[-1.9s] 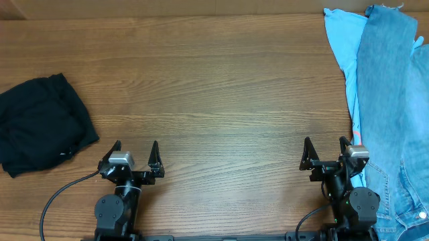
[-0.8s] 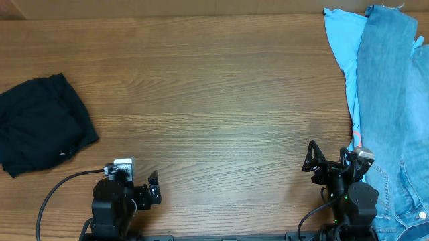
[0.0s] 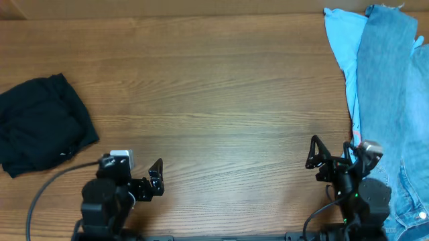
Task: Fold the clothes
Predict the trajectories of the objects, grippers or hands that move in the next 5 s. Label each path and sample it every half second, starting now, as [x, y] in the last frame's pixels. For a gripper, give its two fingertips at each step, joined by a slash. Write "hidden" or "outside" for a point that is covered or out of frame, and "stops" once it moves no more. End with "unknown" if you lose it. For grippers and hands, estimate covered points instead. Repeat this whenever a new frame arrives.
blue denim jeans: [395, 127] [395, 127] [395, 121] [394, 111] [359, 99] [300, 86] [286, 92] [284, 103] [282, 114] [262, 105] [245, 105]
light blue printed T-shirt: [377, 114] [377, 114] [377, 114] [377, 114] [375, 115] [373, 117] [365, 118] [357, 120] [349, 122] stops
robot's left gripper: [125, 160]/[160, 160] [126, 154]/[162, 153] [126, 153]/[162, 152] [126, 152]/[162, 151] [126, 150]/[162, 150] [126, 149]/[162, 149] [128, 146]/[164, 146] [129, 145]/[164, 144] [129, 142]/[164, 141] [128, 140]/[164, 140] [149, 126]/[178, 121]
robot's right gripper: [314, 136]/[345, 142] [341, 117]/[375, 134] [377, 155]/[400, 183] [378, 166]/[382, 171] [377, 55]/[379, 55] [286, 58]/[297, 58] [269, 113]/[283, 115] [245, 130]/[245, 130] [249, 74]/[249, 74] [229, 69]/[247, 66] [309, 85]/[331, 90]

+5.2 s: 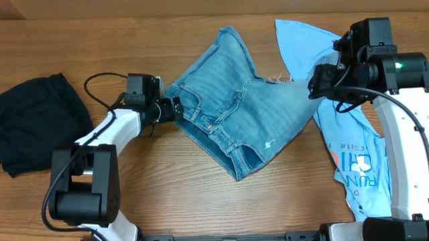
blue denim jeans: [239, 106] [208, 91] [160, 71] [161, 73] [165, 73] [170, 74] stops
light blue printed T-shirt: [345, 122] [343, 122] [333, 123] [333, 123] [355, 125] [377, 127] [387, 133] [390, 143] [395, 152] [400, 159] [400, 159]
robot's left gripper: [155, 114]/[182, 109] [163, 109]/[164, 108] [85, 82]/[112, 66] [139, 106]/[165, 97] [144, 126]/[169, 117] [144, 129]/[170, 119] stops
robot's right gripper: [309, 87]/[331, 92] [310, 88]/[332, 93] [312, 89]/[336, 94] [294, 118]/[297, 119] [327, 107]/[332, 111] [420, 128]/[423, 140] [349, 72]/[367, 85] [337, 76]/[360, 85] outside [385, 69]/[402, 86] [337, 103]/[353, 117]

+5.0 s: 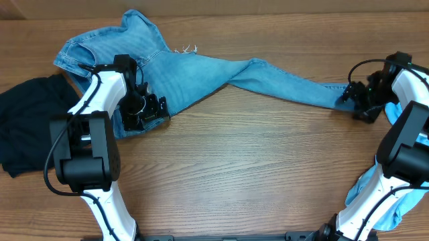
blue denim jeans: [172, 74] [185, 80] [206, 89] [216, 100] [220, 105] [220, 105] [222, 104] [227, 100] [237, 104] stops
robot's left gripper: [144, 131]/[170, 121] [144, 131]/[170, 121] [145, 133]/[169, 124] [137, 152]/[162, 142] stops
robot's right gripper: [337, 103]/[353, 117] [344, 102]/[344, 102] [419, 84]/[419, 84] [406, 74]/[410, 78] [233, 75]/[245, 75] [205, 75]/[219, 73] [199, 78]/[206, 77] [267, 29]/[267, 29] [317, 21]/[341, 22] [299, 60]/[315, 66] [290, 64]/[306, 73]

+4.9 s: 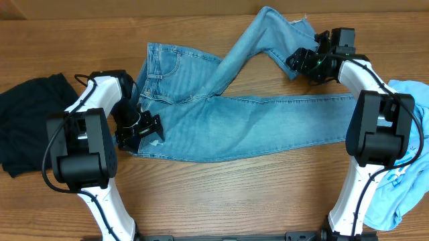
blue denim jeans: [237, 104] [239, 104] [245, 108] [244, 106] [238, 104] [227, 103] [212, 105] stops
robot's left gripper: [138, 152]/[163, 139] [138, 152]/[163, 139] [138, 152]/[163, 139] [134, 126]/[159, 116] [188, 87]/[189, 87] [150, 97]/[154, 95] [130, 105]/[144, 95] [131, 106]/[146, 97] [131, 107]/[147, 98] [131, 108]/[146, 99] [97, 100]/[124, 91]
robot's right gripper: [288, 63]/[304, 71] [300, 70]/[300, 70] [359, 41]/[375, 48] [349, 77]/[367, 84] [341, 74]/[362, 83] [338, 77]/[360, 86] [325, 75]/[349, 85] [330, 79]/[349, 95] [348, 57]/[353, 61] [370, 80]/[392, 94] [377, 99]/[395, 118]

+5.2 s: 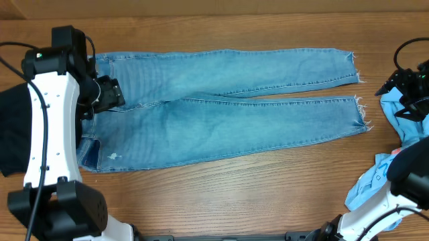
blue denim jeans: [208, 104] [208, 104] [208, 104] [210, 105] [213, 105] [214, 105] [215, 105] [216, 107] [216, 110] [208, 92] [201, 87]
robot's left gripper: [94, 115]/[121, 105] [107, 159]/[132, 146] [106, 166]/[131, 151] [104, 170]/[134, 152] [110, 185]/[133, 160] [97, 187]/[110, 164] [98, 179]/[108, 162] [99, 151]/[99, 151] [76, 143]/[76, 143] [71, 95]/[71, 95] [73, 78]/[73, 78]
robot's right gripper: [375, 95]/[395, 114] [343, 129]/[363, 148] [342, 124]/[354, 140] [349, 136]/[349, 137] [370, 135]/[370, 135] [370, 135]/[370, 135] [370, 135]/[370, 135] [382, 126]/[382, 126] [401, 111]/[401, 111] [380, 69]/[380, 69] [376, 60]/[376, 60]

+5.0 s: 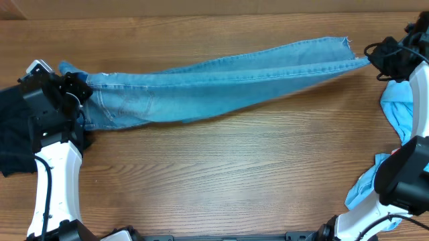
blue denim jeans: [201, 87] [200, 86] [200, 85] [201, 83] [201, 83] [204, 85] [219, 93] [236, 102] [236, 102] [234, 109] [232, 118]
robot's left gripper: [73, 78]/[73, 78] [76, 78]/[76, 78] [80, 79]/[80, 79] [72, 72]/[91, 55] [120, 97]/[144, 85] [121, 100]/[146, 88] [119, 102]/[145, 90] [110, 104]/[140, 93] [113, 102]/[139, 93] [130, 123]/[130, 123] [116, 138]/[116, 138]
robot's right gripper: [376, 60]/[376, 60] [365, 56]/[365, 56] [364, 69]/[364, 69] [326, 59]/[353, 70] [337, 60]/[360, 75] [333, 63]/[343, 72] [389, 98]/[389, 98] [383, 102]/[383, 102] [383, 103]/[383, 103] [382, 104]/[382, 104] [386, 108]/[387, 109]

